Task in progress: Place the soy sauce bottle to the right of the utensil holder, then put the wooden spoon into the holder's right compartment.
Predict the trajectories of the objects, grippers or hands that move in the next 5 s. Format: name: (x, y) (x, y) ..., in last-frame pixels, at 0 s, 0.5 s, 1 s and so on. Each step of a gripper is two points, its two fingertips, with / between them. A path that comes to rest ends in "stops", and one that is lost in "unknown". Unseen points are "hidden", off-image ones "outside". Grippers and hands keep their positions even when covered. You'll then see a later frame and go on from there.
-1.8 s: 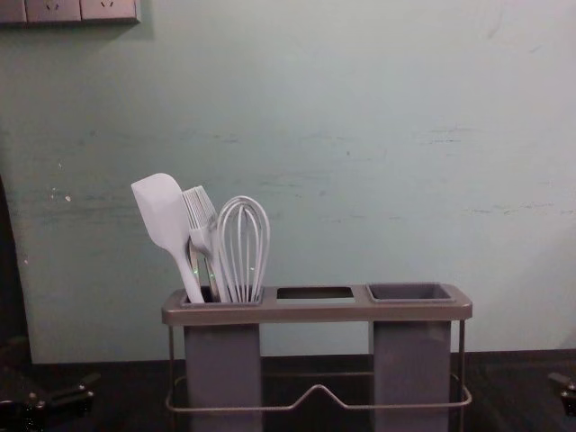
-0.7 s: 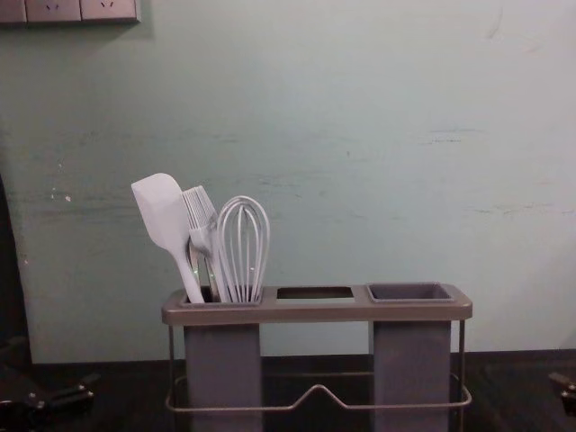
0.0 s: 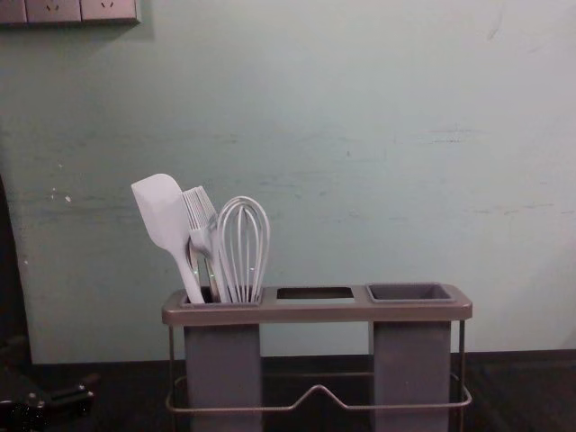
robot's right gripper: outside outside outside outside outside (533, 408)/outside (534, 409)/outside (562, 418)/outside outside outside (558, 262)/outside

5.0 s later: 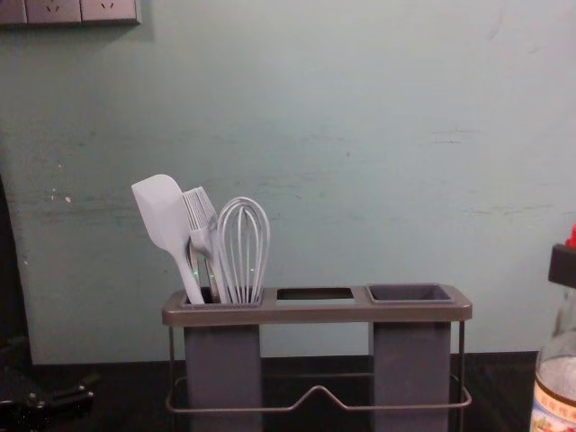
soy sauce bottle with red cap: (567, 360) (565, 360) (565, 364) (570, 377) (556, 373) (534, 365) (516, 362) (503, 361) (502, 365) stops
robot's right gripper: (558, 262)/outside (554, 260)/outside (545, 272)/(568, 255) (569, 289)/outside (533, 295)/(555, 287) (507, 291)/(530, 284) (487, 287)/(510, 280) (479, 287)/(502, 281) (478, 290)/(503, 283) (478, 248)/(530, 235) (493, 297)/(559, 273)

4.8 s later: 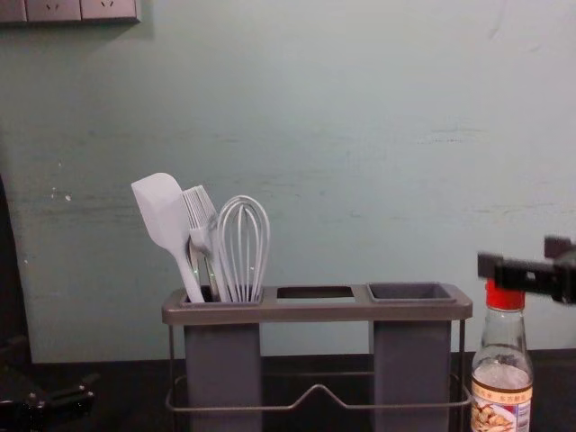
robot's right gripper: (483, 265)/(546, 246) (498, 384)/(567, 346) outside outside outside outside outside outside outside outside outside

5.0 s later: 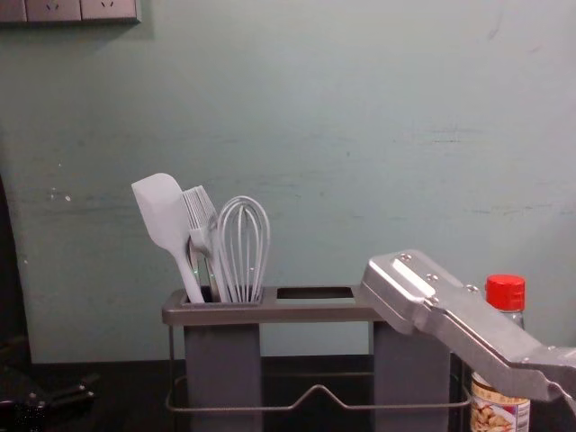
wooden spoon: hidden hidden hidden hidden hidden hidden (548, 326) (552, 307) (555, 288) (519, 227) (465, 165)
robot's right gripper: outside outside outside outside outside (452, 396)/(518, 345) (458, 264)/(532, 221) (460, 265)/(534, 222) (462, 264)/(537, 221) (442, 149)/(518, 113) (393, 90)/(460, 56)

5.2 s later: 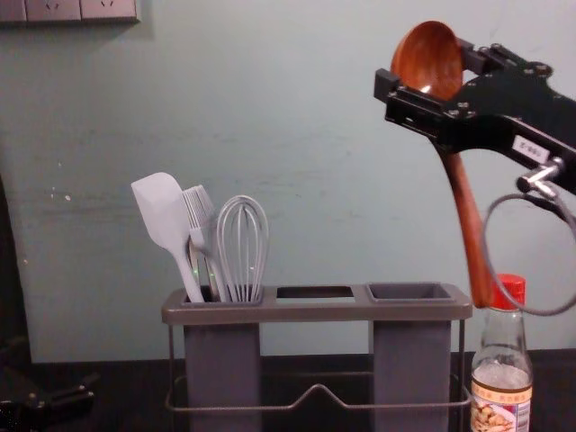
wooden spoon: (445, 147) (407, 131) (390, 162) (383, 216) (385, 244) (386, 273) (387, 295) stops
robot's right gripper: (381, 83)/(446, 51) (350, 70)/(412, 43) (337, 100)/(397, 76) (329, 154)/(388, 130) (337, 185)/(395, 160) (340, 197)/(399, 172) (338, 171)/(410, 143) (371, 154)/(451, 124) (524, 151)/outside outside outside

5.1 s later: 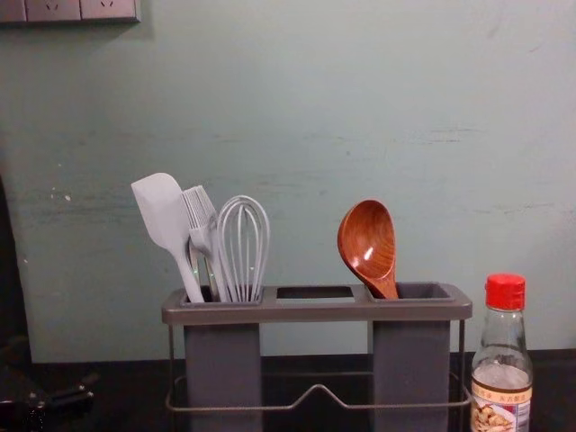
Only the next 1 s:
robot's right gripper: outside (555, 342)/outside (528, 327)/outside

